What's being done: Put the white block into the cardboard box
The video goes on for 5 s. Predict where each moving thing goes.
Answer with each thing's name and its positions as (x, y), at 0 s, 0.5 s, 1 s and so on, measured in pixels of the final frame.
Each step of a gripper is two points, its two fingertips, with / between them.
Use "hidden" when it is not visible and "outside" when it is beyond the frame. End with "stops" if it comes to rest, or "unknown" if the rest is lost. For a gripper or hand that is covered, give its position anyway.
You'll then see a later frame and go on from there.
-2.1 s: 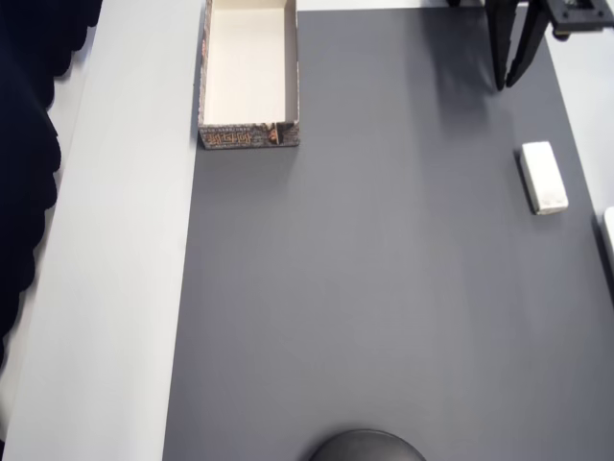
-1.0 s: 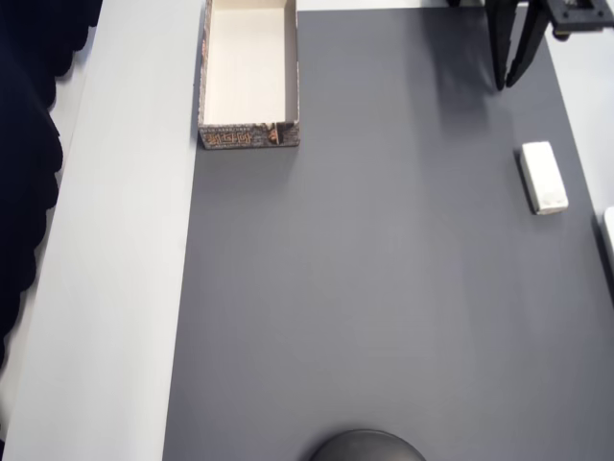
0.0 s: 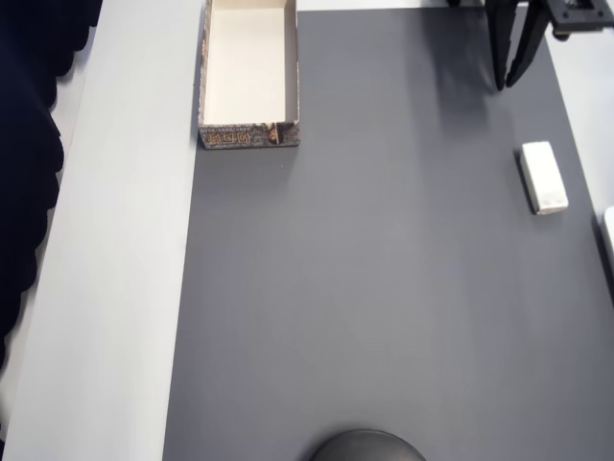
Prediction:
black robot gripper: (500, 89)/(508, 86) (503, 89)/(511, 86) (504, 86)/(512, 84) (519, 98)/(528, 96) (534, 110)/(544, 108) (536, 127)/(546, 124) (538, 143)/(549, 140) (540, 156)/(554, 154) (538, 156)/(570, 155) (530, 154)/(576, 152) (526, 161)/(577, 157)

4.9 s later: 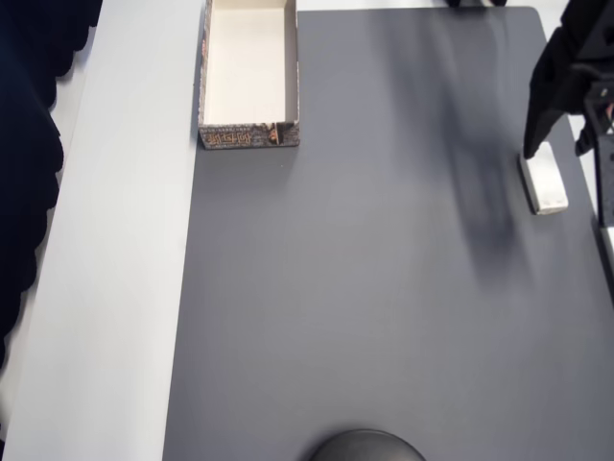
white block: (544, 178) (544, 178) (544, 178) (544, 178) (544, 178) (544, 178) (543, 178) (535, 156) (526, 127) (516, 98) (437, 64)
black robot gripper: (527, 158)/(579, 155) (521, 169)/(570, 164) (525, 181)/(574, 175) (522, 182)/(569, 176) (523, 183)/(566, 177) (525, 186)/(564, 181) (527, 187)/(562, 181) (518, 163)/(554, 158) (507, 132)/(543, 128) (495, 101)/(533, 99) (418, 62)/(452, 69)

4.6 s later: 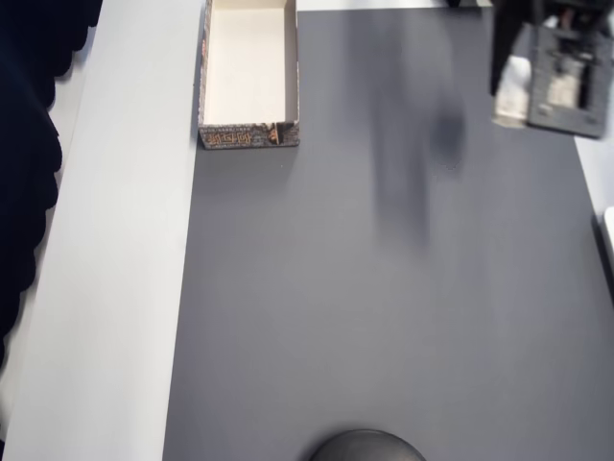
white block: (514, 92) (417, 57) (321, 22) (268, 20) (252, 26) (251, 29) (251, 32) (251, 42) (249, 58) (248, 74) (248, 81)
black robot gripper: (493, 95)/(531, 93) (400, 53)/(432, 63) (307, 11)/(334, 32) (254, 8)/(280, 34) (237, 18)/(263, 42) (234, 29)/(264, 43) (234, 41)/(268, 41) (235, 52)/(269, 49) (234, 66)/(269, 63) (233, 81)/(269, 77) (244, 71)/(275, 68)

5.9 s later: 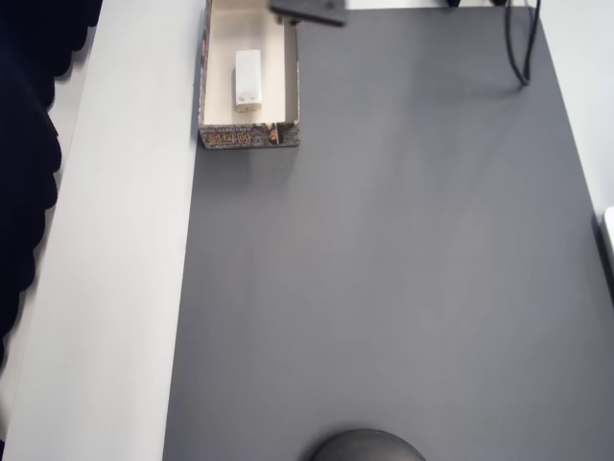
black robot gripper: (280, 23)/(293, 23) (429, 44)/(441, 42) (533, 50)/(544, 48) (518, 60)/(528, 58) (505, 70)/(515, 67) (503, 79)/(512, 77) (498, 85)/(507, 82) stops

